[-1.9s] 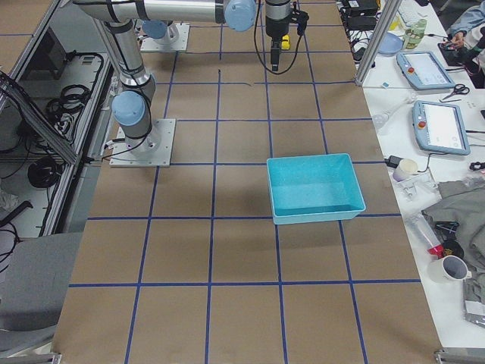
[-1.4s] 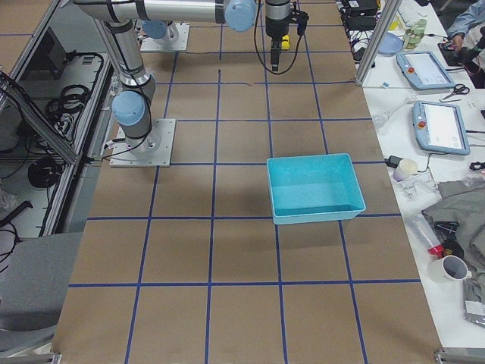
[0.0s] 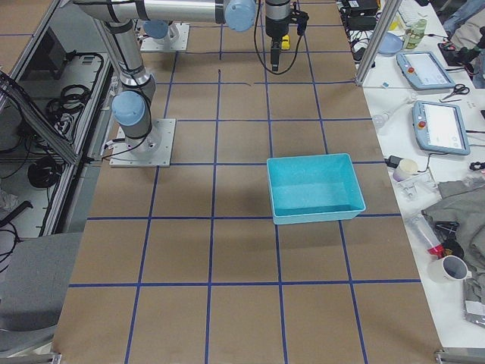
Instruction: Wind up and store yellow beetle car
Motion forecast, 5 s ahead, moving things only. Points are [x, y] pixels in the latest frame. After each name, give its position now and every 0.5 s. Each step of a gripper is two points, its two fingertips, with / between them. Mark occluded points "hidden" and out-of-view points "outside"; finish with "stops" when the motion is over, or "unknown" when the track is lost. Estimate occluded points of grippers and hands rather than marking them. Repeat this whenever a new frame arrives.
robot's left gripper: outside outside outside outside outside outside outside outside outside/[276, 3] [276, 9]/[289, 15] [280, 29]/[295, 32]

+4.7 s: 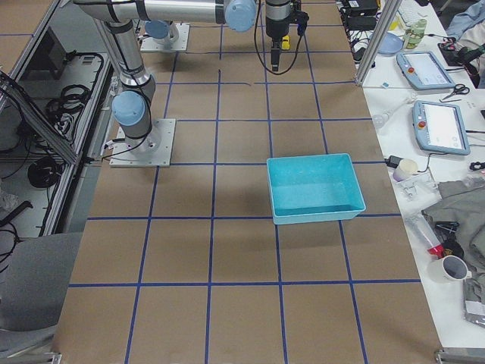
yellow beetle toy car: [285, 42] [285, 42] [285, 42] [285, 43] [286, 43] [288, 44] [291, 47] [292, 50] [292, 54] [292, 54] [291, 48]
robot's left gripper: [279, 17]/[293, 21] [280, 33]/[295, 35] [279, 33]/[294, 34] [279, 36]/[294, 37] [279, 40]/[293, 40] [283, 41]/[291, 41] [289, 46]/[296, 46] [288, 56]/[296, 56] [288, 58]/[295, 58] [288, 53]/[295, 53] [287, 46]/[295, 46]

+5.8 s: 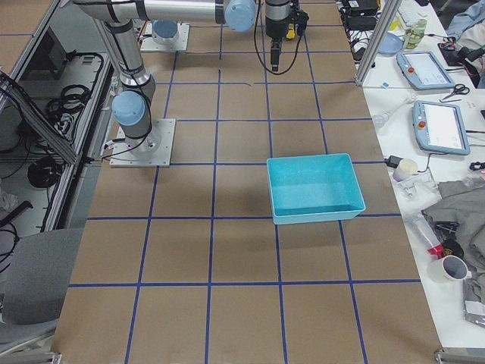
yellow beetle toy car: [290, 32] [292, 33] [293, 33] [293, 33] [294, 36] [294, 42] [294, 48] [293, 44] [292, 38] [291, 33] [291, 30]
robot's left gripper: [287, 31]/[294, 30] [285, 28]/[299, 26] [285, 29]/[299, 28] [289, 32]/[296, 31] [293, 37]/[300, 36] [292, 46]/[299, 45] [291, 46]/[298, 46] [290, 44]/[297, 44] [289, 38]/[296, 38] [288, 32]/[295, 32] [287, 28]/[293, 27]

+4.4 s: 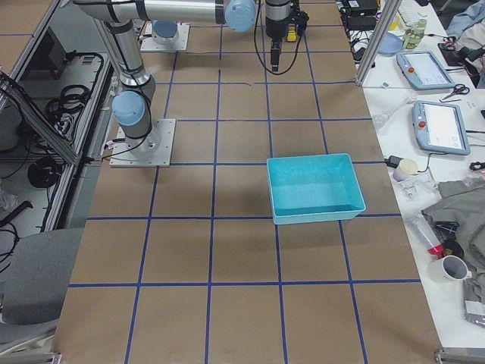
yellow beetle toy car: [291, 34] [291, 31] [290, 28] [294, 43] [300, 65] [316, 128] [321, 150] stops
robot's left gripper: [288, 33]/[295, 33] [287, 29]/[293, 28] [286, 26]/[292, 25] [285, 24]/[295, 22] [286, 19]/[300, 16] [289, 14]/[303, 15] [290, 5]/[299, 12] outside outside outside outside
robot's right gripper: [277, 56]/[275, 71] [277, 56]/[275, 71] [277, 56]/[275, 71] [277, 56]/[275, 71] [277, 56]/[275, 71] [277, 56]/[275, 71] [277, 58]/[277, 73] [283, 83]/[296, 98] [302, 116]/[322, 126] [312, 142]/[333, 144] [314, 149]/[334, 148]

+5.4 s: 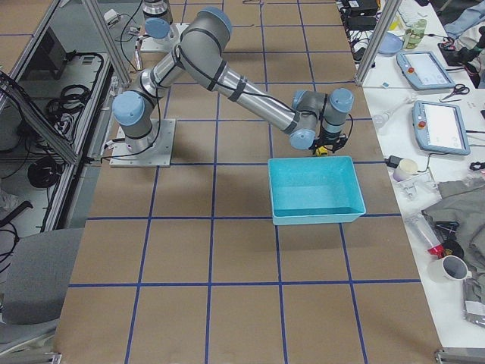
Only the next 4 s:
yellow beetle toy car: [321, 152] [323, 153] [323, 156] [318, 170] [307, 192] [303, 198] stops
robot's right gripper: [313, 152]/[331, 152] [315, 145]/[325, 145] [316, 137]/[327, 137] [310, 177]/[321, 177] [298, 192]/[310, 191] [295, 193]/[307, 192] [294, 168]/[319, 168] [293, 92]/[316, 96] [276, 49]/[292, 59]

